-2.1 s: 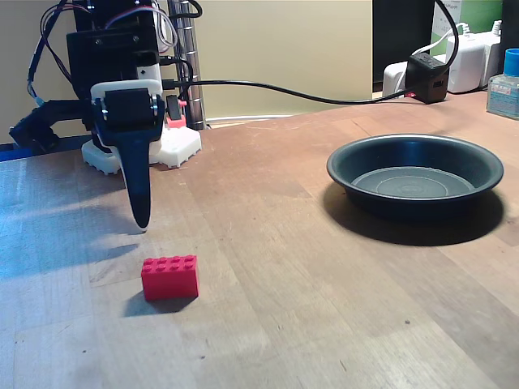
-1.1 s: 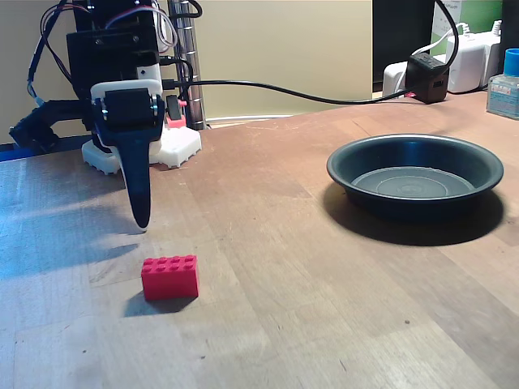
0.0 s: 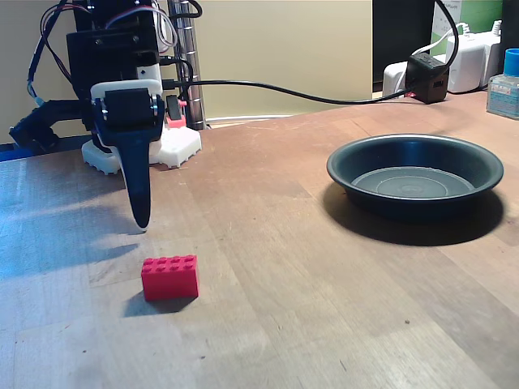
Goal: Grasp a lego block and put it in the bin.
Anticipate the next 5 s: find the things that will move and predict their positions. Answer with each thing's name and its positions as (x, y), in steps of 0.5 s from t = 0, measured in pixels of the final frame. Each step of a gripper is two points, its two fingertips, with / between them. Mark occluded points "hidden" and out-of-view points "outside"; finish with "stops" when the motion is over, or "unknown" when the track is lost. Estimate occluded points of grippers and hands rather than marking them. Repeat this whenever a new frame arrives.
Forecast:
red lego block: (170, 278) (170, 278) (170, 278) (170, 278) (170, 278) (171, 273) (169, 262) (191, 225) (261, 169) (341, 141) (398, 152)
black and white gripper: (143, 227)/(144, 230) (147, 221)/(146, 220) (150, 215)/(148, 210) (154, 209)/(150, 199) (176, 245)/(163, 219) (180, 269)/(165, 238) (175, 270)/(165, 247) (197, 232)/(189, 216) (267, 175)/(259, 160) (345, 147)/(338, 135) (400, 156)/(393, 144)

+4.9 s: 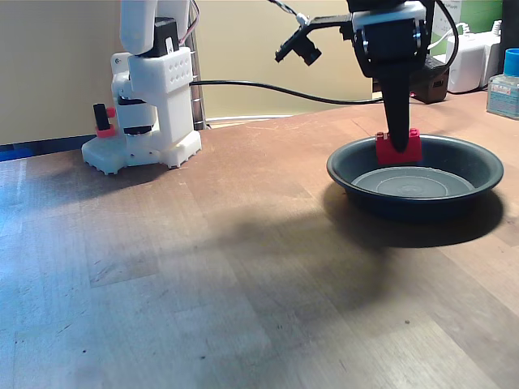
red lego block: (398, 147) (398, 171) (402, 182) stops
black and white gripper: (400, 152)/(393, 140) (401, 176)/(394, 161) (401, 175)/(395, 155) (408, 135)/(401, 122) (387, 95)/(372, 90) (241, 127)/(230, 122) (160, 193)/(154, 189) (147, 227)/(144, 225) (145, 229)/(144, 232) (143, 229)/(143, 232) (140, 229)/(141, 232)

